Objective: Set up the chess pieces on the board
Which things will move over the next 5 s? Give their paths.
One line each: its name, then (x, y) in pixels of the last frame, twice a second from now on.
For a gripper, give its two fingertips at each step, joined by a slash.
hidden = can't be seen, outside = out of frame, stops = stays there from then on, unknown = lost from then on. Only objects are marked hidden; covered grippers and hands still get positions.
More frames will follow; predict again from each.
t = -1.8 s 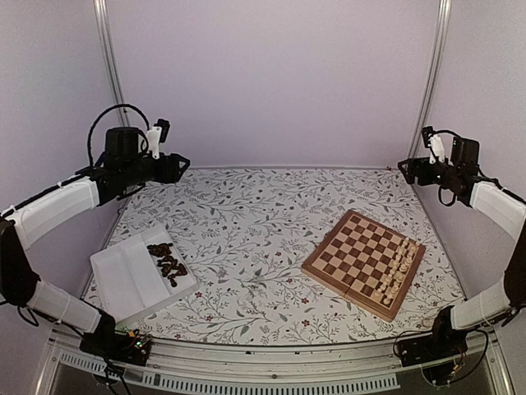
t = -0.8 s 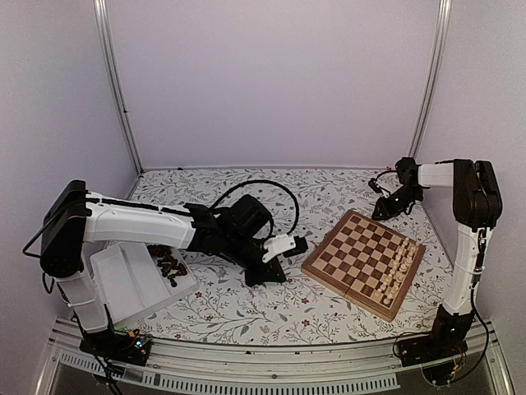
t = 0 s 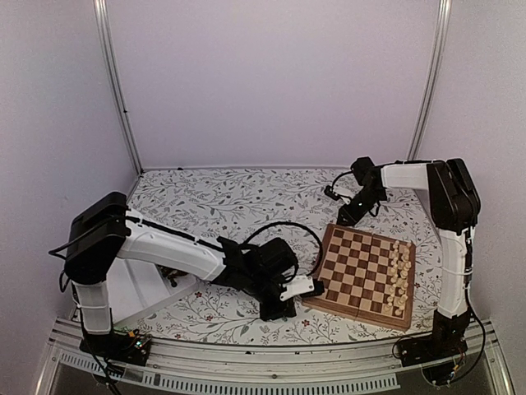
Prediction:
white tray with dark pieces: (143, 274) (143, 274) (143, 274) (143, 274) (143, 274) (143, 274) (143, 274) (143, 274) (148, 276) (161, 279) (173, 282)
dark chess pawn: (173, 281) (173, 281) (173, 281) (173, 281) (173, 281) (173, 281) (173, 281) (173, 281) (179, 281) (195, 278) (211, 276)
robot's left gripper: (294, 315)/(294, 315) (307, 325)/(307, 325) (301, 322)/(301, 322) (301, 304)/(301, 304) (301, 310)/(301, 310) (293, 303)/(294, 308) (216, 248)/(216, 248) (188, 265)/(188, 265) (186, 263)/(186, 263) (186, 275)/(186, 275) (225, 273)/(225, 273)
robot's right gripper: (338, 225)/(341, 223) (329, 229)/(332, 226) (409, 215)/(415, 213) (431, 265)/(436, 264) (414, 260)/(418, 258) (402, 244)/(405, 244) (395, 240)/(402, 239) stops

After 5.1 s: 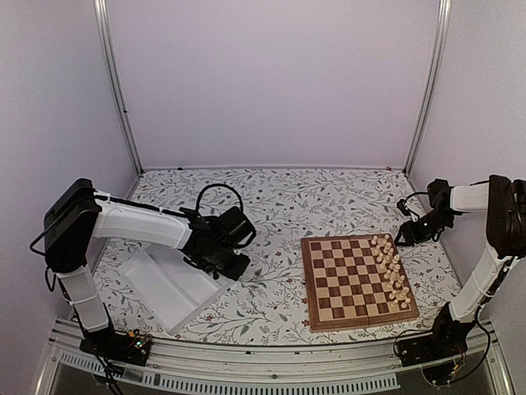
white tray with dark pieces: (177, 283) (204, 295) (199, 291) stops
dark chess pawn: (215, 275) hidden hidden hidden (228, 302) (228, 302) hidden hidden hidden hidden hidden
robot's left gripper: (239, 272)/(239, 272) (268, 296)/(268, 296) (235, 307)/(235, 307) (233, 271)/(240, 277) (224, 282)/(233, 292) (224, 295)/(230, 303) (228, 301)/(230, 303) (272, 253)/(273, 256) (313, 238)/(314, 240) (317, 241)/(318, 243) (317, 242)/(318, 244)

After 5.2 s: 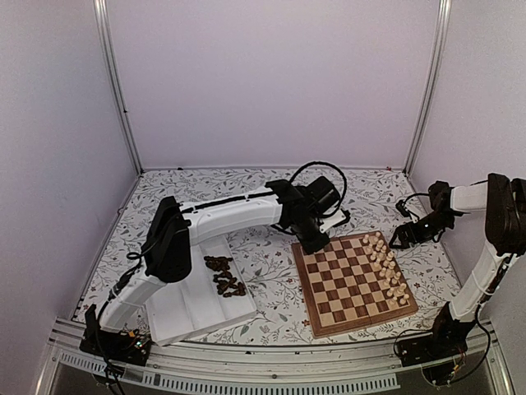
robot's left gripper: (316, 243)/(317, 245) (314, 245)/(316, 248) (312, 242)/(318, 252) (304, 245)/(310, 255) (308, 245)/(308, 245) (312, 249)/(312, 249) (289, 244)/(294, 250) (224, 263)/(233, 275) (221, 275)/(227, 282) (222, 281)/(227, 289) (223, 280)/(225, 283)

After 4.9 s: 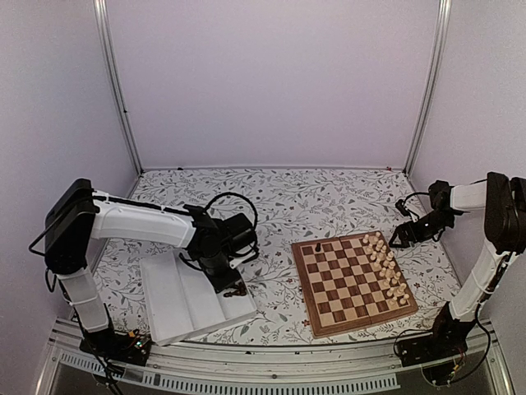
dark chess piece: hidden hidden hidden (273, 232) (293, 213) (297, 214) (298, 213) (298, 212) (308, 219) (318, 227) (326, 247)
tall dark chess piece: hidden hidden hidden (272, 223) (288, 202) (292, 202) (293, 201) (293, 200) (277, 196) (260, 192) (251, 197)
robot's left gripper: (224, 282)/(226, 285) (230, 258)/(233, 261) (247, 251)/(250, 253) (275, 220)/(277, 223) (292, 202)/(293, 205) (295, 204)/(296, 207) (297, 203)/(298, 206) (297, 200)/(298, 204) (286, 195)/(288, 198) (260, 191)/(262, 194) (250, 195)/(253, 198)
robot's right gripper: (390, 245)/(407, 240) (392, 238)/(410, 233) (391, 221)/(405, 215) (350, 194)/(346, 186) (313, 203)/(303, 196) (306, 211)/(296, 206) (303, 212)/(298, 209) (302, 211)/(298, 210) (298, 213)/(297, 212) (316, 224)/(317, 222) (324, 248)/(325, 245)

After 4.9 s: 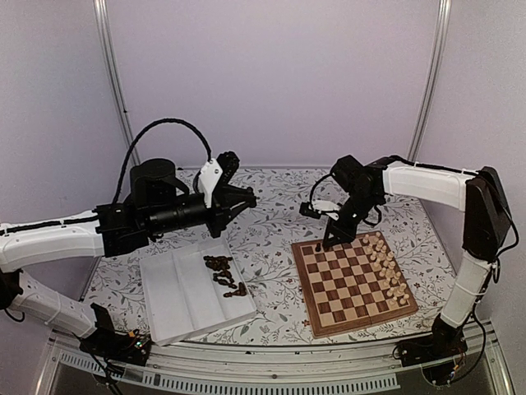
dark chess piece: (326, 246) (324, 250) (321, 254) stops
tall dark chess piece: (251, 197) (249, 196) (249, 196) (250, 197) (251, 199) (263, 215) (291, 237) (312, 264) (315, 270) (315, 264) (314, 265)
robot's left gripper: (251, 194)/(253, 198) (249, 193)/(251, 197) (249, 193)/(251, 197) (249, 195)/(252, 198) (250, 197)/(253, 200) (264, 215)/(266, 218) (295, 238)/(296, 241) (314, 262)/(315, 265) (316, 267)/(318, 270) (316, 259)/(317, 261) (315, 259)/(317, 261)
robot's right gripper: (324, 246)/(325, 244) (322, 252)/(322, 250) (319, 254)/(319, 252) (318, 255)/(319, 252) (318, 259)/(319, 253) (317, 230)/(320, 221) (323, 205)/(324, 194) (384, 210)/(389, 201) stops

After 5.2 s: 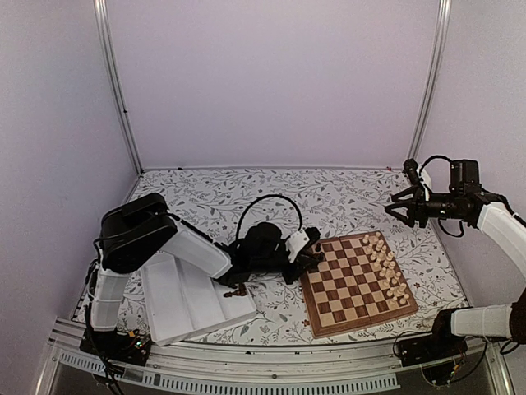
robot's left gripper: (314, 258)/(317, 262) (314, 259)/(316, 262) (311, 259)/(314, 264) (311, 260)/(314, 265) (311, 261)/(314, 268) (288, 231)/(297, 244) (230, 266)/(236, 275) (225, 284)/(231, 293) (228, 291)/(233, 300) (229, 297)/(231, 300) (233, 277)/(235, 280)
robot's right gripper: (386, 209)/(392, 199) (386, 210)/(392, 199) (386, 210)/(391, 199) (385, 211)/(391, 200) (385, 211)/(391, 200) (385, 211)/(391, 200) (385, 213)/(390, 202) (385, 214)/(390, 203) (384, 215)/(389, 204) (384, 215)/(389, 204) (362, 223)/(362, 209)

